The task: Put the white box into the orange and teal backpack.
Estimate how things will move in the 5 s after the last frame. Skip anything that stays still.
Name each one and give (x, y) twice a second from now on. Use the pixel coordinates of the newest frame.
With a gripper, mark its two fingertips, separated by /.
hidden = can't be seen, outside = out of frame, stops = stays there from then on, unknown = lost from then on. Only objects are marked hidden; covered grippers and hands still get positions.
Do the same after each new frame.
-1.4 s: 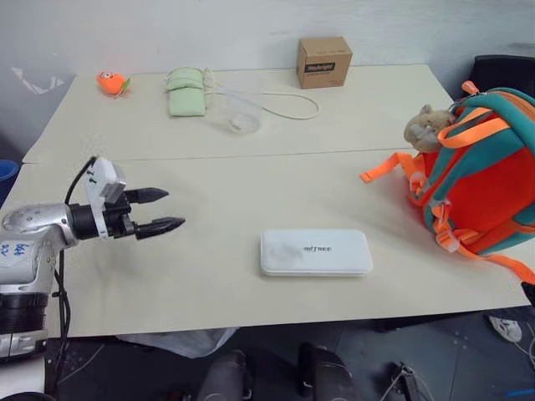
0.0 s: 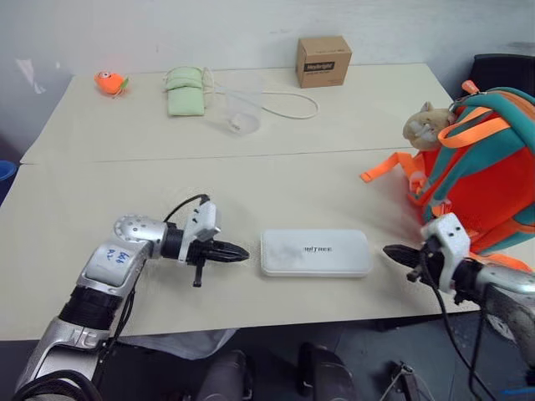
white box: (316, 252) (316, 252) (316, 252) (309, 253) (302, 254) (290, 251) (290, 243) (282, 215) (271, 186) (250, 161) (227, 125)
orange and teal backpack: (480, 174) (480, 174) (480, 174) (480, 174) (480, 174) (480, 174) (480, 174) (477, 171) (474, 164) (470, 159) (368, 197)
beige plush hamster keychain: (429, 129) (429, 129) (429, 129) (429, 129) (429, 129) (429, 129) (429, 129) (424, 129) (419, 126) (415, 121) (276, 197)
left gripper: (249, 256)/(248, 253) (249, 255)/(245, 254) (251, 252)/(244, 254) (254, 254)/(247, 256) (258, 256)/(251, 259) (269, 257)/(261, 261) (277, 246)/(271, 251) (267, 219)/(262, 224) (256, 192)/(252, 198) (238, 170)/(234, 176) (211, 142)/(208, 150)
right gripper: (383, 248)/(385, 251) (370, 242)/(372, 246) (366, 241)/(368, 244) (358, 242)/(360, 245) (350, 243)/(352, 246) (339, 243)/(340, 246) (342, 243)/(343, 248) (402, 213)/(409, 220) (402, 179)/(422, 181) (399, 166)/(420, 169) (339, 262)/(368, 230)

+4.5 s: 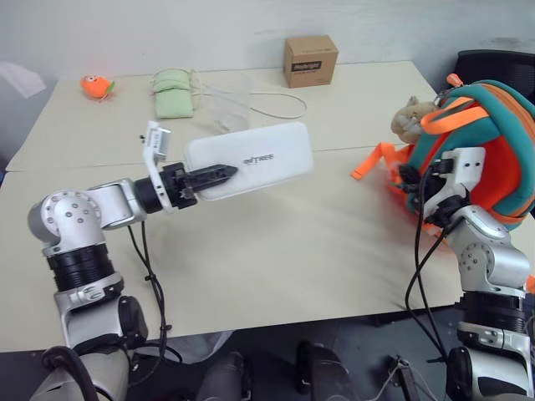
white box: (250, 161) (227, 125) (211, 124) (260, 159) (322, 187) hidden hidden hidden hidden hidden hidden
orange and teal backpack: (470, 159) (368, 197) (359, 199) (366, 198) (365, 191) (359, 193) (359, 193) (364, 193) (364, 193) (356, 201) (354, 202)
beige plush hamster keychain: (415, 121) (276, 197) (308, 214) (320, 221) (323, 215) (265, 193) (303, 213) (308, 211) (312, 211) (252, 190) (235, 209)
left gripper: (238, 170)/(234, 176) (211, 142)/(208, 150) (191, 147)/(187, 155) (247, 176)/(243, 172) (311, 197)/(306, 185) (255, 197)/(249, 165) (283, 196)/(277, 159) (289, 232)/(289, 192) (309, 222)/(306, 199) (242, 195)/(240, 180) (226, 210)/(226, 199)
right gripper: (399, 166)/(420, 169) (339, 262)/(368, 230) (353, 260)/(369, 230) (351, 256)/(370, 228) (346, 247)/(366, 221) (338, 246)/(358, 223) (329, 246)/(351, 223) (329, 246)/(351, 223) (328, 246)/(349, 224) (344, 253)/(365, 232) (349, 253)/(369, 233)

